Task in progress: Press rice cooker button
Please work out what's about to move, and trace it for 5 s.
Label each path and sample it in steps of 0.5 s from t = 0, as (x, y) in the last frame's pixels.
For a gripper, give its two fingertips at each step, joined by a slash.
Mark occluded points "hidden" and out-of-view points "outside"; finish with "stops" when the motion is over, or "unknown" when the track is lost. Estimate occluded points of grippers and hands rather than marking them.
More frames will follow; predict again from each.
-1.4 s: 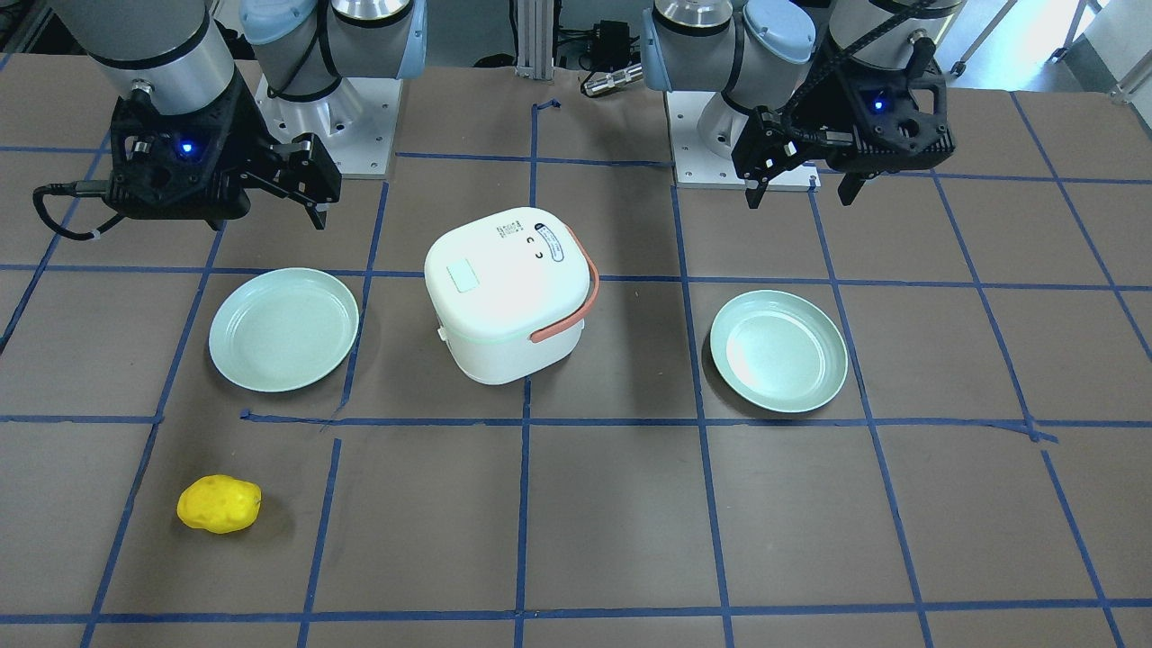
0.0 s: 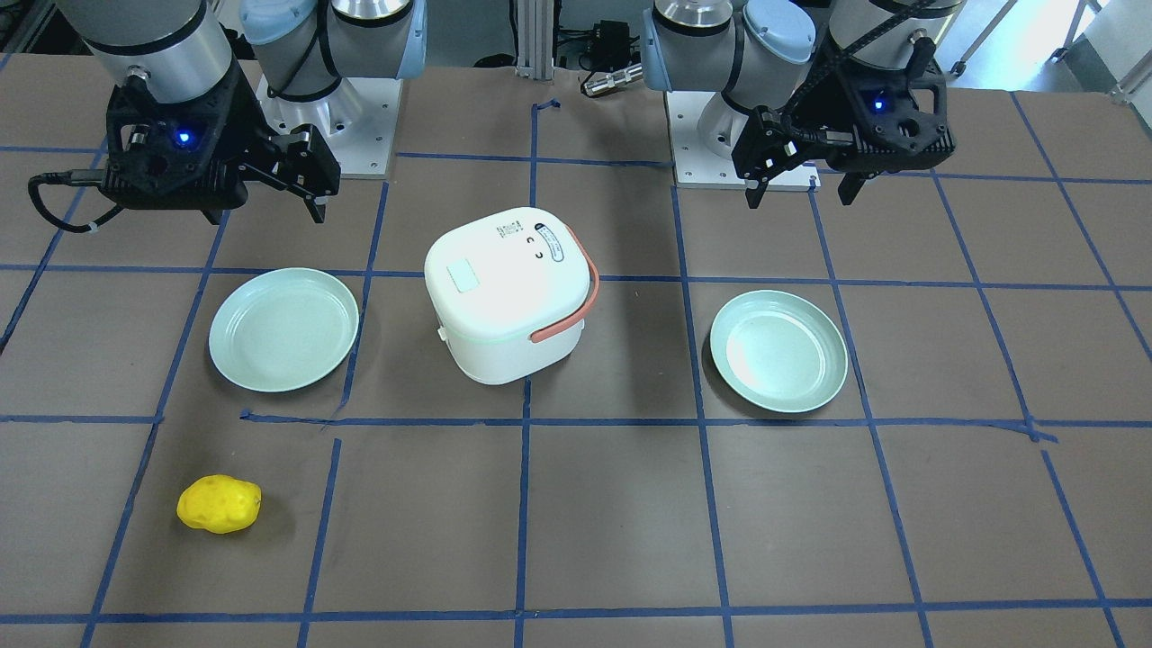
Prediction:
robot's right gripper: (316, 217)/(222, 216) (315, 216)/(221, 215) (315, 221)/(253, 221) (347, 231)/(347, 231) (421, 245)/(421, 245) (452, 269)/(452, 269) (455, 276)/(455, 276) (456, 277)/(456, 277) (458, 279)/(458, 279) (458, 281)/(458, 281) (468, 266)/(433, 268)

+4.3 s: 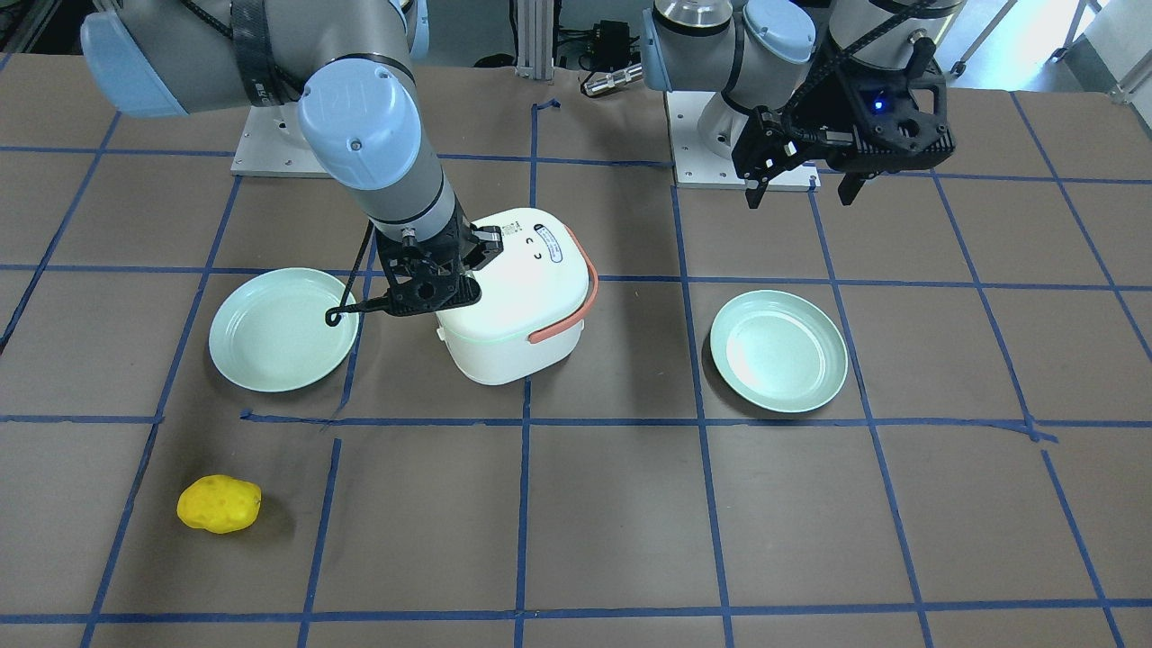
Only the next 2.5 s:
robot's right gripper: (458, 280)/(458, 280) (458, 278)/(456, 278) (461, 257)/(390, 259) (379, 276)/(286, 273) (332, 255)/(235, 252) (329, 235)/(232, 231)

